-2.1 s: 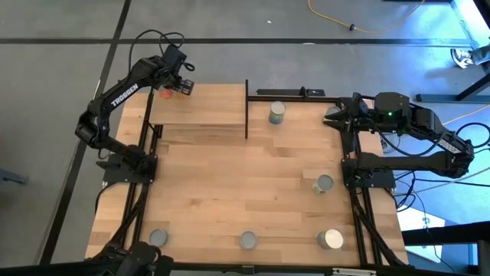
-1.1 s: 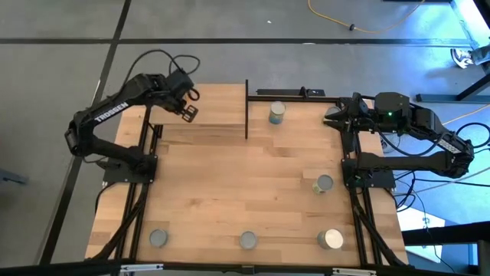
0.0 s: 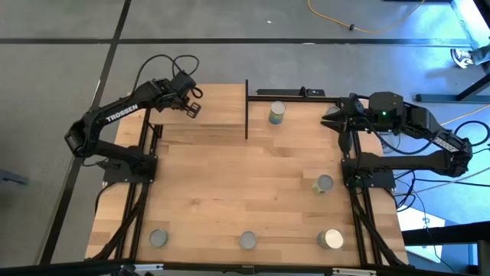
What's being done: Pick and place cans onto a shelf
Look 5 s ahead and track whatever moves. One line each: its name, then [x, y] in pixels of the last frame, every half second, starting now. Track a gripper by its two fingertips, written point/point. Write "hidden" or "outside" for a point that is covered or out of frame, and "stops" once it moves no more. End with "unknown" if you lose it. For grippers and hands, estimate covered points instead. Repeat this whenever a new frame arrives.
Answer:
robot's left gripper: [184, 100]/[184, 100] [182, 95]/[182, 95] [182, 92]/[182, 92] [194, 96]/[194, 96] [209, 122]/[210, 124] [215, 147]/[216, 149] [212, 143]/[212, 145] [191, 119]/[192, 121] [180, 108]/[182, 109] stops
robot's right gripper: [320, 123]/[321, 119] [320, 123]/[321, 119] [320, 123]/[321, 119] [320, 123]/[321, 119] [321, 122]/[322, 118] [321, 126]/[322, 121] [295, 120]/[296, 115] [275, 107]/[278, 104] [271, 107]/[274, 105] [272, 111]/[275, 109] [273, 112]/[276, 110]

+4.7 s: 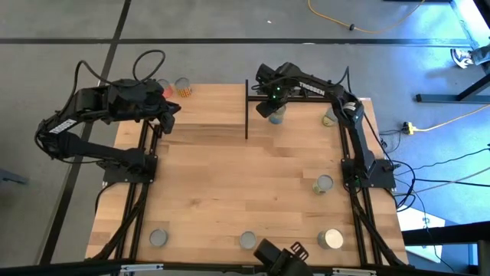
blue and yellow can: [276, 113] [276, 113] [277, 112] [277, 110] [279, 116] [290, 108] [283, 98] [276, 87] [261, 82] [243, 90] [233, 96]
robot's right gripper: [272, 112]/[275, 110] [273, 112]/[276, 110] [274, 111]/[275, 110] [274, 111]/[274, 111] [278, 114]/[278, 114] [290, 106]/[290, 106] [293, 96]/[293, 96] [287, 83]/[287, 83] [265, 79]/[265, 79] [246, 86]/[246, 86] [234, 94]/[234, 94]

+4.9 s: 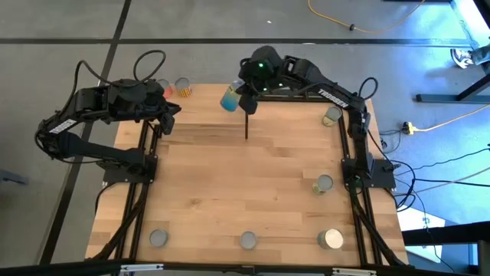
blue and yellow can: [234, 95] [231, 100] [231, 105] [232, 107] [231, 107] [231, 107] [231, 107] [231, 107] [229, 103] [226, 99] hidden
robot's left gripper: [180, 106]/[181, 108] [180, 106]/[181, 108] [180, 106]/[181, 108] [180, 106]/[181, 108] [180, 106]/[181, 108] [192, 111]/[194, 113] [219, 120]/[219, 120] [239, 117]/[239, 117] [235, 108]/[235, 108] [225, 97]/[225, 97] [217, 90]/[217, 90]
robot's right gripper: [236, 92]/[236, 92] [231, 101]/[231, 101] [231, 104]/[231, 104] [229, 106]/[229, 105] [228, 91]/[228, 90] [252, 77]/[252, 77] [271, 69]/[271, 68] [287, 62]/[287, 62] [289, 67]/[289, 67] stops

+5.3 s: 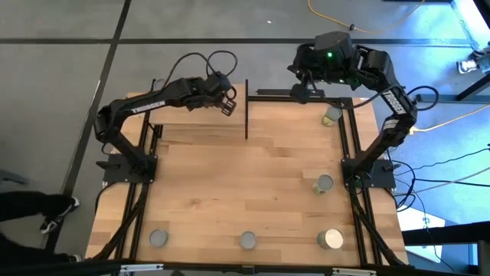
robot's left gripper: [221, 95]/[221, 95] [212, 93]/[212, 93] [198, 95]/[198, 95] [194, 98]/[194, 98] [193, 100]/[193, 100] [192, 100]/[192, 100] [192, 100]/[192, 100] [192, 100]/[192, 100] [192, 100]/[192, 100] [192, 100]/[192, 100] [195, 105]/[195, 105]
robot's right gripper: [288, 69]/[288, 69] [261, 79]/[261, 79] [237, 89]/[237, 89] [231, 93]/[231, 93] [223, 92]/[224, 92] [225, 86]/[225, 86] [222, 82]/[222, 82] [221, 85]/[221, 85] [218, 86]/[218, 86] [227, 84]/[227, 83] [260, 87]/[260, 87]

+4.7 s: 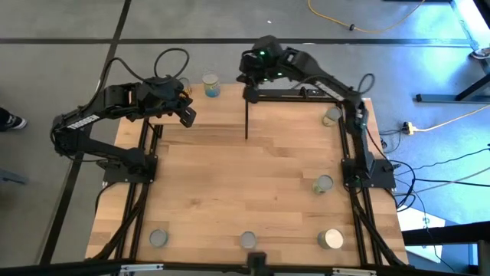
robot's left gripper: [193, 100]/[193, 100] [198, 112]/[198, 112] [199, 115]/[199, 115] [199, 115]/[199, 115] [203, 128]/[203, 128] stops
robot's right gripper: [238, 81]/[238, 80] [278, 100]/[278, 100] [291, 117]/[291, 117] [327, 161]/[327, 161] [348, 189]/[348, 189] [344, 194]/[344, 193] [338, 194]/[337, 193] [340, 197]/[339, 195] [337, 216]/[336, 214] [337, 226]/[336, 224] [333, 225]/[332, 223]

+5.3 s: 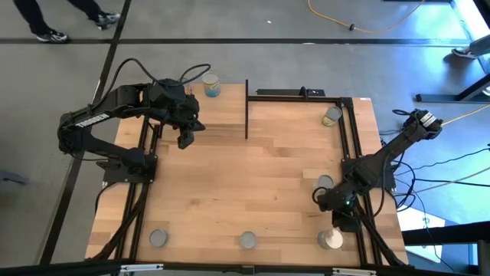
can with shiny lid: [330, 239] [329, 240] [326, 240] [322, 238] [324, 232] [312, 192] [292, 160] [269, 121] [250, 98] [244, 102] [237, 106]
robot's right gripper: [334, 228]/[334, 225] [332, 232]/[331, 229] [329, 232]/[329, 232] [324, 229]/[324, 229] [326, 222]/[326, 222] [315, 185]/[315, 185] [297, 152]/[297, 152] [277, 116]/[277, 116] [258, 94]/[258, 94] [246, 92]/[246, 92] [241, 95]/[241, 95]

